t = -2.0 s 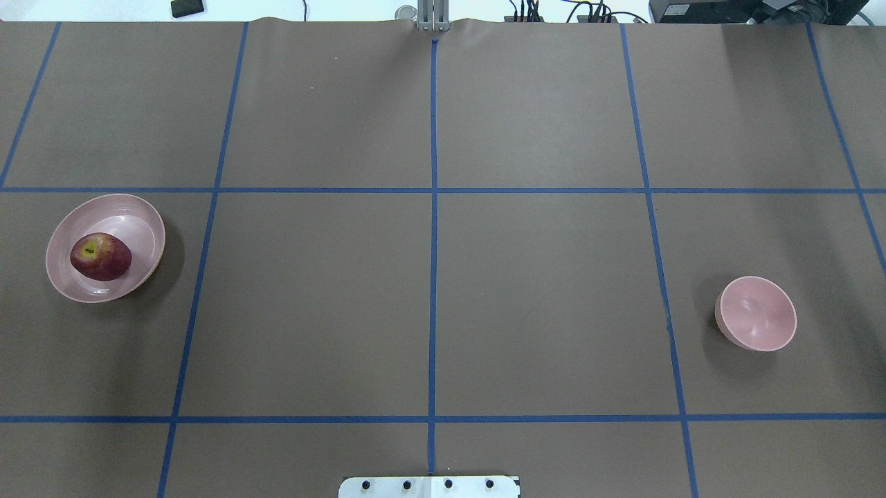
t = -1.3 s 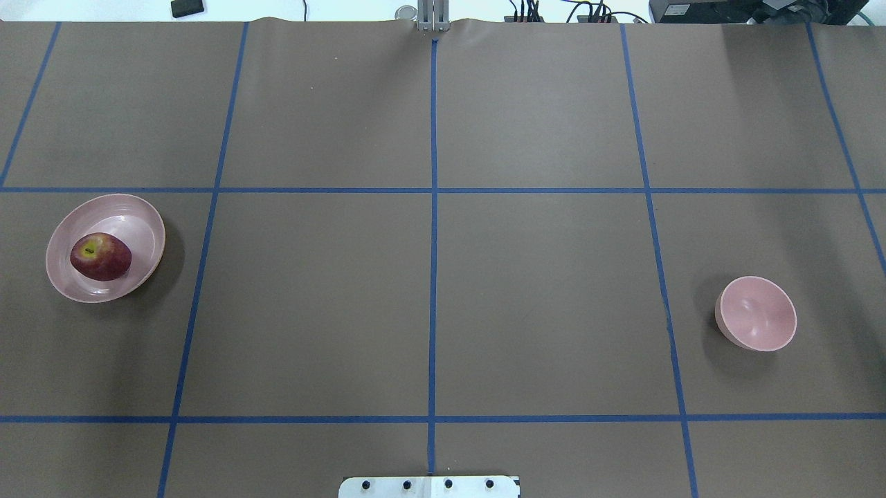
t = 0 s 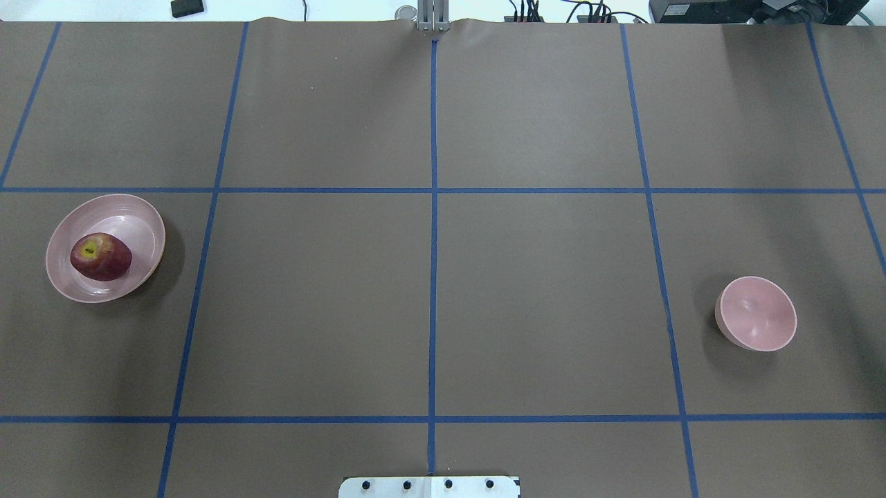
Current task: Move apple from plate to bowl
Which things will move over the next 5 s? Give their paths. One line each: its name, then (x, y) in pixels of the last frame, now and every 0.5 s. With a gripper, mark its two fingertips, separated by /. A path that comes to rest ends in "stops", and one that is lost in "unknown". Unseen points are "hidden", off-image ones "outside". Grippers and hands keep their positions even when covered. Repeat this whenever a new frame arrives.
pink bowl: (756, 313) (756, 313) (756, 313) (756, 313) (756, 313) (751, 310) (731, 276) (703, 218) (662, 169) (639, 160) (616, 151)
robot's left gripper: outside outside outside outside outside outside outside outside/(27, 177) (33, 209)/(88, 203) (62, 229)/(117, 224) (68, 241)/(122, 238)
robot's right gripper: outside (870, 171)/outside (792, 225)/(832, 214) (767, 284)/(804, 273) (761, 306)/(796, 295) (765, 308)/(773, 305) (759, 285)/(761, 285) (727, 227)/(729, 227) (686, 183)/(688, 184) (662, 170)/(664, 171) (642, 166)/(644, 166)

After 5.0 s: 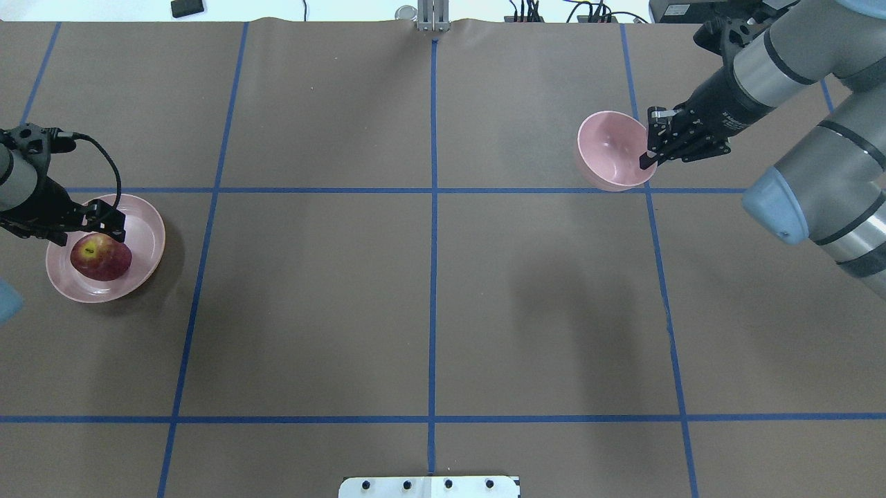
red apple: (101, 256) (101, 256) (101, 257) (100, 254) (125, 230) (154, 209) (179, 194) (223, 187) (293, 187) (364, 187) (407, 192)
pink bowl: (616, 151) (589, 146) (559, 149) (537, 164) (488, 173) (445, 185) (431, 201) stops
robot's left gripper: (68, 241)/(122, 238) (74, 253)/(127, 251) (78, 258)/(125, 257) (77, 254)/(122, 252) (97, 232)/(147, 229) (131, 206)/(183, 202) (148, 197)/(200, 191) (203, 187)/(254, 178) (305, 182)/(354, 169) (361, 178)/(406, 166) (385, 202)/(428, 192)
robot's right gripper: (642, 166)/(644, 166) (617, 160)/(619, 161) (588, 163)/(590, 164) (569, 175)/(571, 176) (519, 185)/(521, 185) (474, 191)/(476, 191) (462, 207)/(464, 208) (447, 183)/(486, 187) (521, 135)/(570, 147) (621, 123)/(669, 132) (673, 124)/(721, 127)

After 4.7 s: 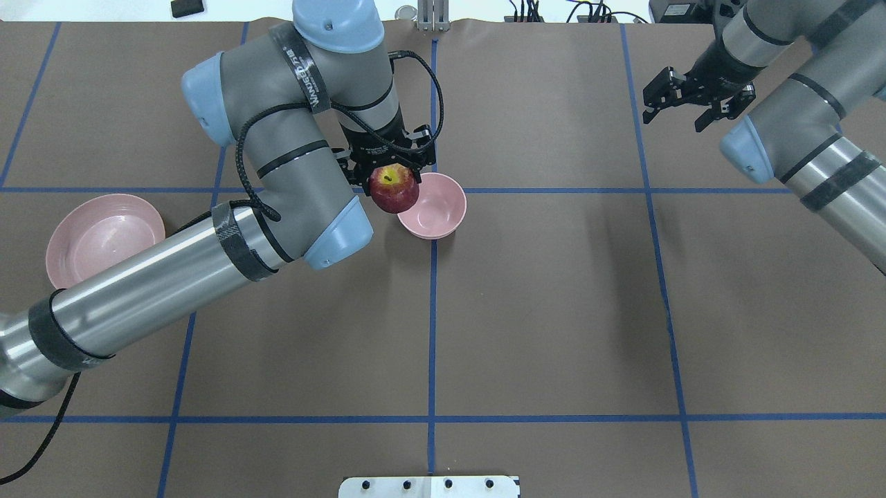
red apple: (395, 187) (416, 196) (432, 202) stops
robot's left gripper: (371, 190)/(415, 179) (401, 203)/(443, 192) (410, 204)/(450, 194) (404, 201)/(453, 191) (374, 167)/(428, 160) (249, 137)/(307, 137) (44, 100)/(104, 107) outside outside outside outside
robot's right gripper: (647, 121)/(694, 128) (689, 128)/(736, 129) (701, 134)/(748, 133) (709, 135)/(756, 132) (737, 124)/(785, 123) (809, 143)/(859, 139) outside outside outside stops

